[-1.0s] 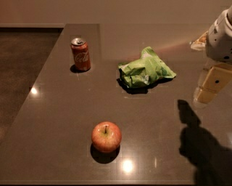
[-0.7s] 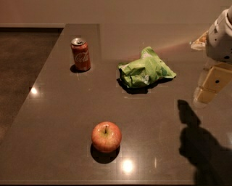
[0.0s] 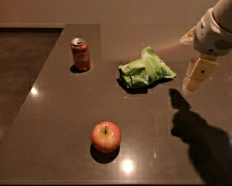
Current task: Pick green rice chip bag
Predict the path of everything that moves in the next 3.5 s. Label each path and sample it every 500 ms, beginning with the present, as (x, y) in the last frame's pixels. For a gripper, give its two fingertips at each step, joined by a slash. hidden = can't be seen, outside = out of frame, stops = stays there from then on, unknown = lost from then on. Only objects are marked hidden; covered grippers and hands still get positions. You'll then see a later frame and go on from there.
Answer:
green rice chip bag: (146, 70) (146, 70) (146, 70) (145, 71) (145, 73) (144, 69) (143, 65) (142, 62)
robot gripper: (186, 93)/(181, 41) (172, 83)/(165, 38) (159, 80)/(152, 41) (154, 82)/(146, 51) (149, 84)/(140, 60) (147, 78)/(140, 59) (145, 72)/(139, 58) (144, 68)/(139, 58)

